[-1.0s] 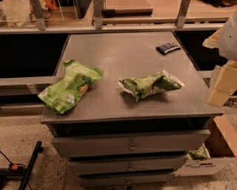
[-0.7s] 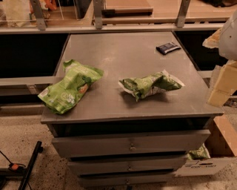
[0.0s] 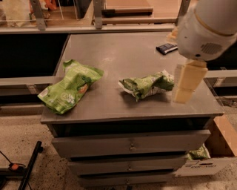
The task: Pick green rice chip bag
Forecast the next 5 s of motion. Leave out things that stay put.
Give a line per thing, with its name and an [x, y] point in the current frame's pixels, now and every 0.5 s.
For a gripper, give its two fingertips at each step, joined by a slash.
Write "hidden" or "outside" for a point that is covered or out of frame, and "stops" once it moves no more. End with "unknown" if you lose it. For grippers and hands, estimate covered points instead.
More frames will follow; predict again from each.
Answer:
green rice chip bag: [70, 86] [70, 86] [70, 86] [70, 86] [70, 86] [70, 86] [70, 86] [70, 87] [69, 88] [69, 88] [76, 85]
robot gripper: [180, 103]/[167, 38] [133, 107]/[115, 39] [94, 108]/[68, 42] [92, 104]/[67, 40] [91, 98]/[67, 44] [90, 95]/[66, 50] [89, 98]/[63, 55] [86, 100]/[61, 62] [82, 100]/[61, 73] [79, 98]/[66, 80] [84, 94]/[73, 79]

